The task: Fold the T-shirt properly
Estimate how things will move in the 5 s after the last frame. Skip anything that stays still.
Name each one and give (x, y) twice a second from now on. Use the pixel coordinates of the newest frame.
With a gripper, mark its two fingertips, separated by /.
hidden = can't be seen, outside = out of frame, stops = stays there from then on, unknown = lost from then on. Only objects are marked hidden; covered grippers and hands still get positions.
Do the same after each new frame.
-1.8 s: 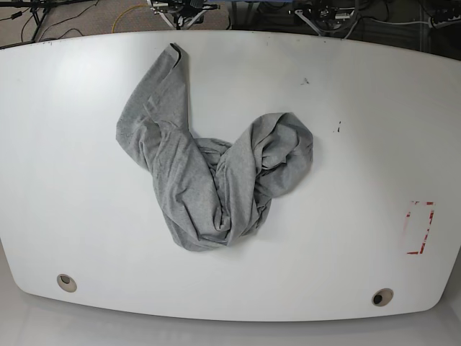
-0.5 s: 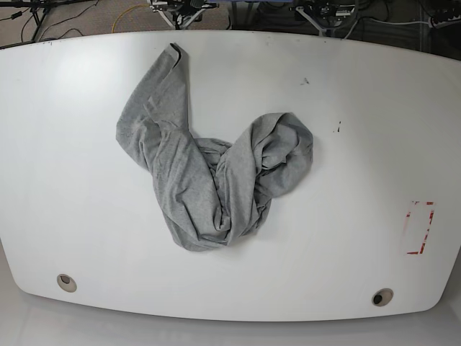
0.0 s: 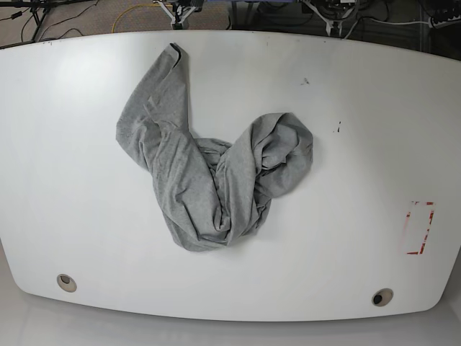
robot's left gripper: (337, 12)/(314, 12) (343, 18)/(319, 18) (346, 19)/(322, 18) (359, 15)/(334, 13) (370, 21)/(346, 21) (368, 27)/(342, 26) (374, 18)/(349, 16) (385, 17)/(358, 13) (394, 22)/(365, 17) (398, 27)/(368, 22) (405, 43)/(375, 39)
robot's right gripper: (198, 8)/(196, 8) (196, 5)/(189, 6) (191, 7)/(187, 7) outside outside (185, 8)/(180, 9) outside outside (170, 4)/(163, 5) (171, 12)/(164, 13) (164, 44)/(157, 45)

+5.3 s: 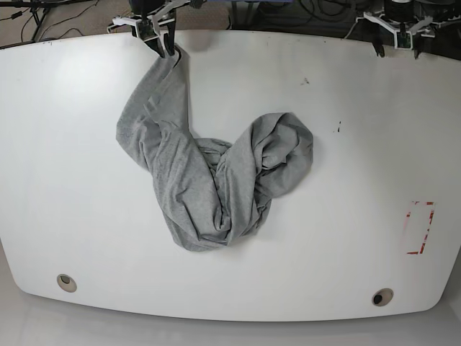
robot's left gripper: (415, 61)/(384, 59) (405, 84)/(374, 82) (413, 104)/(381, 104) (423, 116)/(390, 114) (415, 118)/(382, 117) (415, 117)/(382, 115) (414, 120)/(381, 118) (409, 131)/(375, 129) (410, 141)/(376, 140) stops
robot's right gripper: (169, 55)/(163, 56) (172, 77)/(166, 78) (174, 80)/(168, 82) (180, 107)/(158, 112) (168, 117)/(138, 122) (196, 126)/(165, 136) (165, 145)/(134, 153) (126, 169)/(99, 174) (133, 160)/(111, 164) (140, 179)/(117, 181) (154, 182)/(130, 184)

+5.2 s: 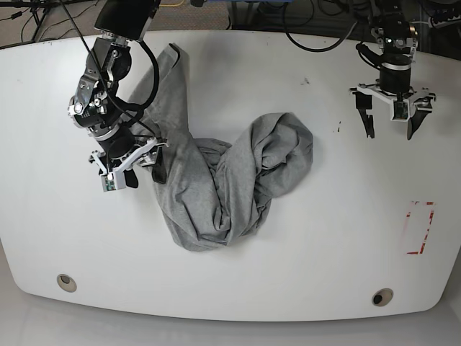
robot's left gripper: (408, 139)/(374, 138) (403, 140)/(369, 140) (388, 141)/(355, 137) (392, 144)/(358, 141) (393, 145)/(359, 141) (392, 145)/(358, 141) (390, 145)/(357, 141) (389, 147)/(355, 142) (387, 147)/(353, 142) (371, 158)/(337, 152) (353, 160)/(320, 152)
robot's right gripper: (161, 182)/(138, 185) (160, 182)/(137, 185) (162, 181)/(140, 183) (169, 177)/(147, 179) (171, 176)/(149, 177) (176, 172)/(155, 173) (176, 168)/(156, 169) (167, 170)/(166, 170) (165, 170)/(163, 171) (149, 172)/(147, 172) (146, 173)/(144, 173)

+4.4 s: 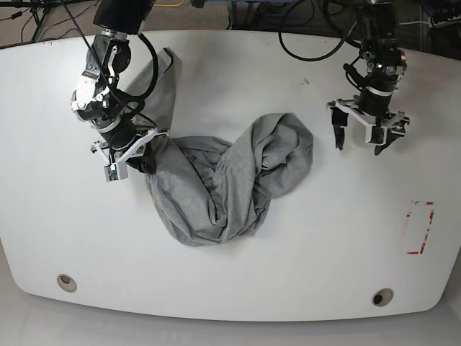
grey T-shirt: (207, 163) (207, 162) (205, 162) (204, 163) (205, 165) (205, 165) (206, 166) (206, 166) (206, 166) (206, 166) (209, 172)
robot's left gripper: (375, 156)/(341, 150) (356, 159)/(323, 152) (319, 158)/(289, 143) (302, 162)/(275, 142) (330, 174)/(300, 159) (330, 180)/(297, 163) (327, 177)/(303, 165) (303, 167)/(303, 167) (307, 164)/(306, 163) (315, 161)/(314, 161) (338, 180)/(337, 180)
robot's right gripper: (150, 171)/(149, 171) (146, 173)/(144, 173) (148, 168)/(147, 168) (149, 163)/(148, 163) (149, 166)/(148, 166) (147, 165)/(146, 165) (147, 165)/(145, 165) (147, 165)/(145, 165) (145, 167)/(144, 167) (145, 173)/(143, 174) (148, 186)/(146, 186)

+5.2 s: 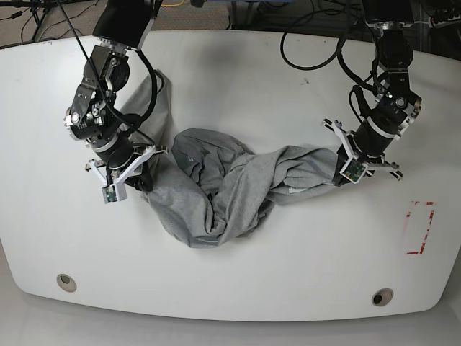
grey T-shirt: (211, 176) (212, 181) (216, 192) (220, 203) (204, 234) (123, 252) (97, 258) (91, 260) (163, 283) (184, 257) (179, 246)
robot's left gripper: (336, 185)/(336, 184) (347, 203)/(346, 203) (363, 228)/(362, 227) (385, 252)/(384, 252) (395, 290)/(394, 290) (423, 325)/(422, 324) (415, 345)/(413, 345) outside outside (421, 317)/(420, 317) (400, 281)/(399, 281)
robot's right gripper: (146, 190)/(145, 190) (130, 200)/(128, 200) (127, 214)/(125, 215) (102, 259)/(100, 259) (76, 292)/(74, 293) outside (42, 342)/(40, 342) outside outside (116, 322)/(114, 323) (77, 296)/(75, 297)

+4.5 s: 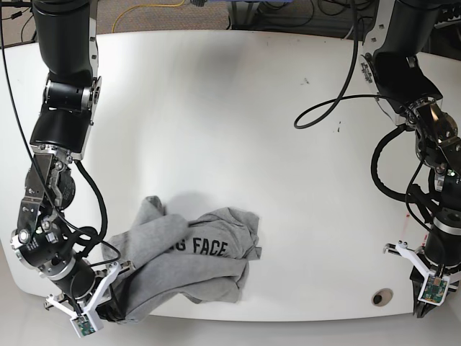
grey T-shirt: (184, 257) (179, 246) (174, 235) (172, 230) (172, 229) (173, 229) (173, 229) (173, 229) (173, 229) (176, 229) (195, 224)
robot's left gripper: (421, 317)/(420, 317) (400, 281)/(399, 281) (368, 199)/(368, 199) (347, 157)/(346, 156) (349, 155)/(347, 154) (349, 158)/(347, 157) (354, 186)/(337, 175) (323, 198)/(307, 187) (286, 205)/(271, 196) (255, 208)/(240, 199) (314, 216)/(297, 209)
robot's right gripper: (116, 322)/(114, 323) (77, 296)/(75, 297) (87, 247)/(86, 247) (104, 209)/(102, 210) (114, 190)/(113, 191) (115, 191)/(113, 192) (109, 194)/(108, 194) (110, 199)/(108, 200) (111, 200)/(109, 201) (138, 197)/(137, 198) (205, 201)/(203, 202)

